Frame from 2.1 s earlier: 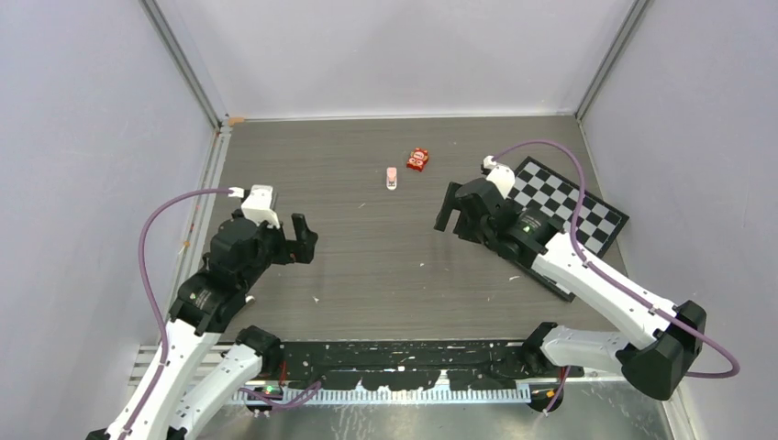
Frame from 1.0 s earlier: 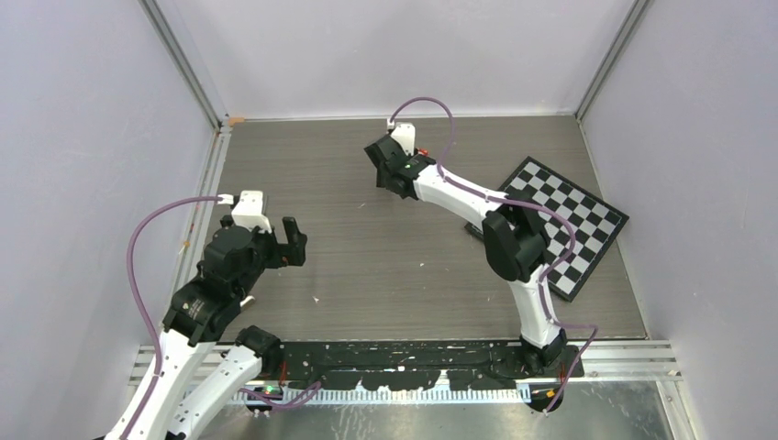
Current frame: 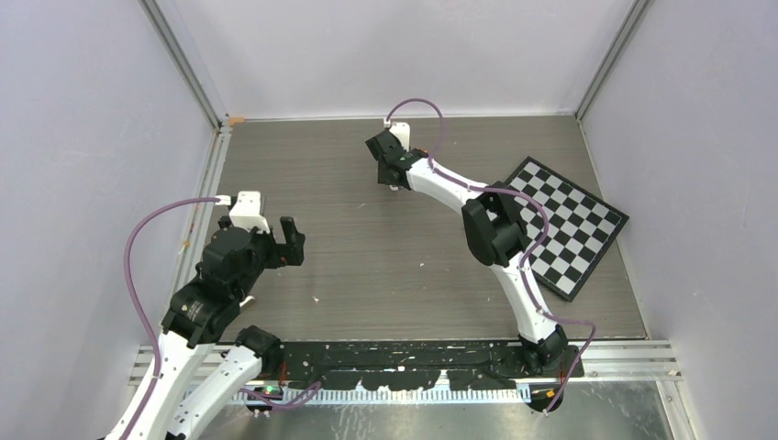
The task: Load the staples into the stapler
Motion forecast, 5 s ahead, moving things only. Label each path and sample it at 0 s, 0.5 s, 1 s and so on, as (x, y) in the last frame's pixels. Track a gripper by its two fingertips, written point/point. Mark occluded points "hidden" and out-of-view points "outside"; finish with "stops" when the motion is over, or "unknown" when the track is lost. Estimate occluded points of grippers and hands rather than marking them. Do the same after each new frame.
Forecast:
small pink and white stapler: (391, 179) (393, 179) (409, 191) (419, 209) (415, 227) stops
robot's left gripper: (264, 233)/(303, 234) (265, 233)/(303, 234) (283, 236)/(314, 235) (332, 236)/(349, 230) (382, 245)/(394, 242) (397, 239)/(408, 237) (400, 242)/(412, 240) (403, 243)/(411, 242) (405, 248)/(415, 246) (410, 245)/(411, 245) (408, 244)/(409, 243)
robot's right gripper: (387, 177)/(399, 177) (391, 177)/(398, 177) (408, 187)/(416, 187) (423, 215)/(431, 216) (420, 227)/(427, 230) (421, 232)/(428, 234) (422, 236)/(428, 238) (421, 236)/(428, 238) (422, 239)/(429, 241) (419, 241)/(431, 243) (414, 242)/(424, 244)

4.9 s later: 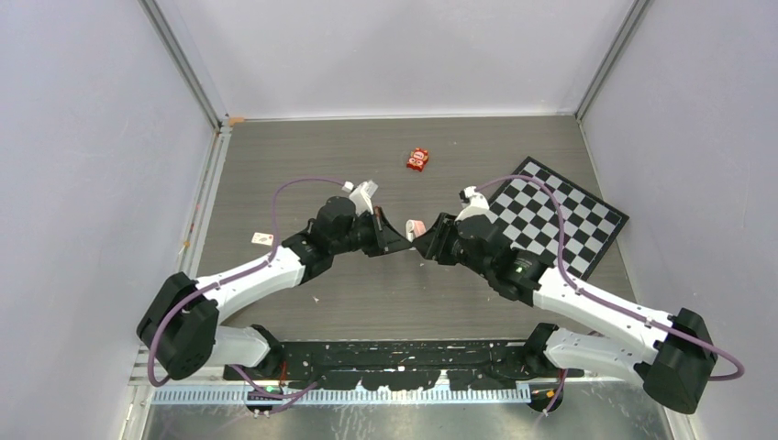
small pink and white stapler: (415, 232) (408, 232) (400, 238) (397, 245) (393, 244) (390, 241) (390, 242) (407, 238) (431, 230) stops
robot's left gripper: (409, 244)/(410, 243) (396, 240)/(397, 241) (386, 251)/(387, 251) (384, 257)/(385, 258) (380, 250)/(381, 250) (383, 251)/(384, 251) (385, 250)/(386, 250) (370, 247)/(392, 255) (327, 258)/(362, 262) (312, 275)/(348, 269) (291, 282)/(326, 266)
robot's right gripper: (414, 242)/(426, 243) (414, 238)/(421, 238) (416, 237)/(423, 237) (408, 233)/(417, 232) (401, 231)/(422, 230) (394, 229)/(413, 230) (389, 227)/(398, 228) (402, 228)/(411, 229) (433, 224)/(444, 225) (431, 232)/(441, 231) (427, 235)/(445, 234)

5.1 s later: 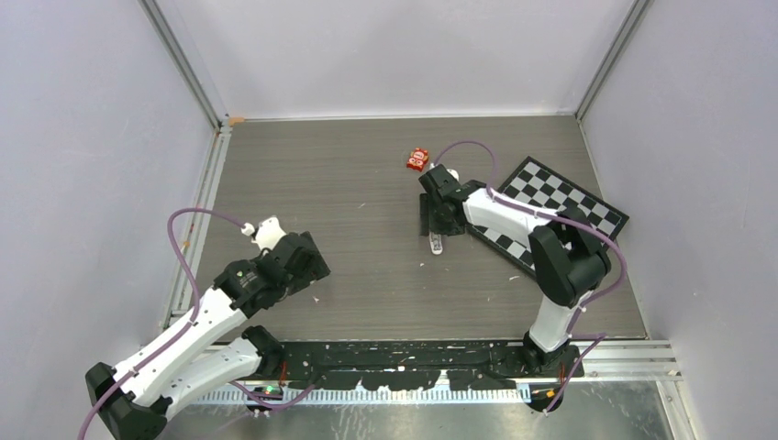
olive and white stapler: hidden (237, 300) (237, 300) (237, 300) (237, 300) (242, 297) (251, 291) (297, 275) (349, 269) (363, 270) (374, 260)
robot's left gripper: (288, 282)/(322, 264) (261, 290)/(287, 259) (232, 321)/(233, 283) (229, 327)/(222, 292) (227, 330)/(220, 301) (225, 327)/(222, 312) (234, 304)/(234, 289) (284, 272)/(289, 258) (342, 260)/(351, 251) (356, 260)/(365, 252) (358, 252)/(374, 240)
robot's right gripper: (427, 233)/(448, 233) (423, 229)/(454, 229) (420, 237)/(452, 235) (422, 243)/(453, 239) (423, 244)/(455, 240) (425, 241)/(456, 238) (425, 244)/(455, 244) (407, 248)/(431, 251) (367, 273)/(387, 271) (368, 276)/(381, 275) (377, 269)/(387, 268)

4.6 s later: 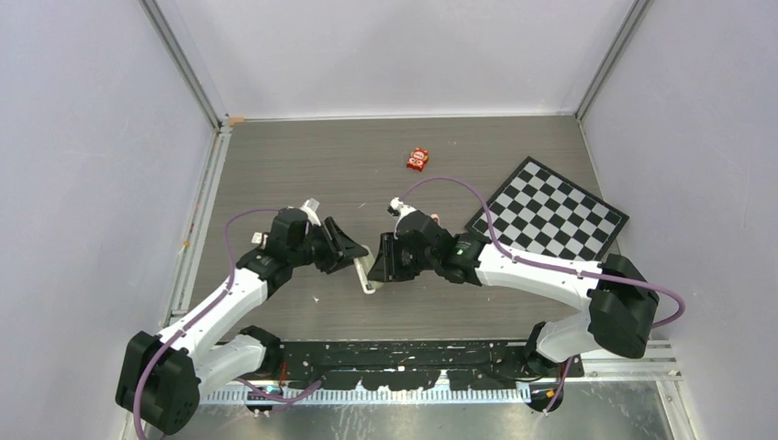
olive and white stapler: (367, 270) (376, 257) (386, 244) (388, 242) (388, 243) (388, 241) (382, 238) (377, 239) (376, 243) (376, 238) (378, 231)
robot's left gripper: (357, 259)/(366, 251) (358, 250)/(373, 240) (370, 250)/(379, 247) (375, 256)/(384, 255) (383, 255)/(387, 254) (385, 252)/(385, 252) (375, 250)/(376, 250) (362, 255)/(363, 256) (361, 260)/(362, 260) (361, 262)/(362, 262) (367, 254)/(368, 254)
robot's right gripper: (371, 277)/(380, 276) (382, 262)/(391, 262) (391, 252)/(400, 252) (392, 253)/(401, 252) (390, 254)/(400, 254) (389, 260)/(406, 259) (391, 254)/(401, 253) (401, 236)/(410, 236) (403, 226)/(414, 225) (398, 223)/(424, 223) (380, 230)/(401, 231)

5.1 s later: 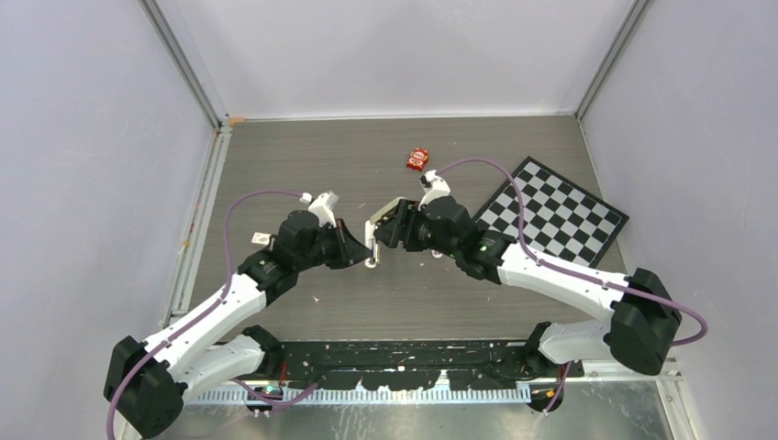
olive and white stapler: (379, 230) (382, 230) (398, 226) stops
robot's left gripper: (369, 252)/(370, 252) (371, 249)/(372, 249) (345, 251)/(374, 251) (313, 251)/(348, 252) (299, 252)/(335, 251) (282, 255)/(319, 246) (243, 264)/(269, 237) (244, 260)/(257, 232) (254, 254)/(263, 232) (256, 253)/(263, 233) (259, 248)/(265, 234)
robot's right gripper: (375, 232)/(394, 233) (371, 225)/(380, 226) (393, 220)/(401, 221) (395, 226)/(404, 225) (393, 233)/(408, 232) (385, 224)/(420, 224) (405, 222)/(440, 221) (414, 221)/(449, 220) stops

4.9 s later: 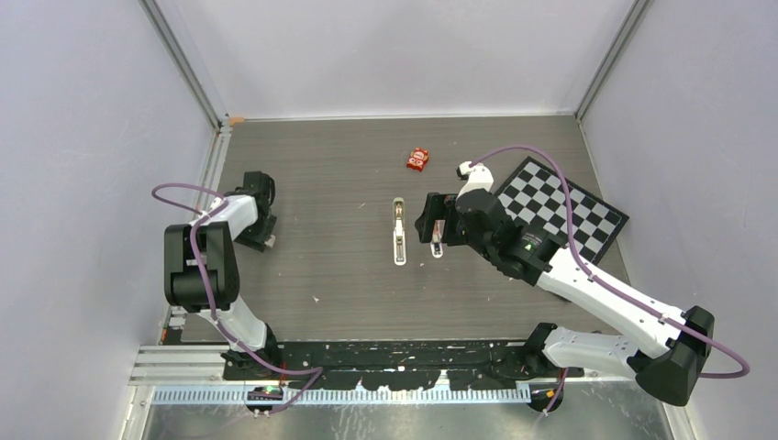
white staple box: (264, 239) (265, 241) (289, 241) (349, 247) (387, 277) (389, 298) (383, 310) (383, 312) (378, 315) (367, 320) (356, 324)
robot's left gripper: (259, 248)/(265, 233) (263, 246)/(267, 236) (285, 243)/(292, 236) (346, 255)/(356, 254) (388, 279)/(396, 285) (398, 284)/(405, 294) (396, 284)/(404, 295) (382, 289)/(392, 299) (372, 291)/(384, 302) (339, 279)/(361, 281) (309, 292)/(329, 284)
robot's right gripper: (417, 223)/(453, 221) (421, 226)/(456, 224) (425, 226)/(458, 228) (439, 221)/(468, 228) (427, 243)/(448, 248) (423, 269)/(439, 275) (418, 271)/(429, 276) (421, 266)/(434, 271) (423, 264)/(435, 269) (405, 275)/(419, 273) (374, 312)/(382, 288)

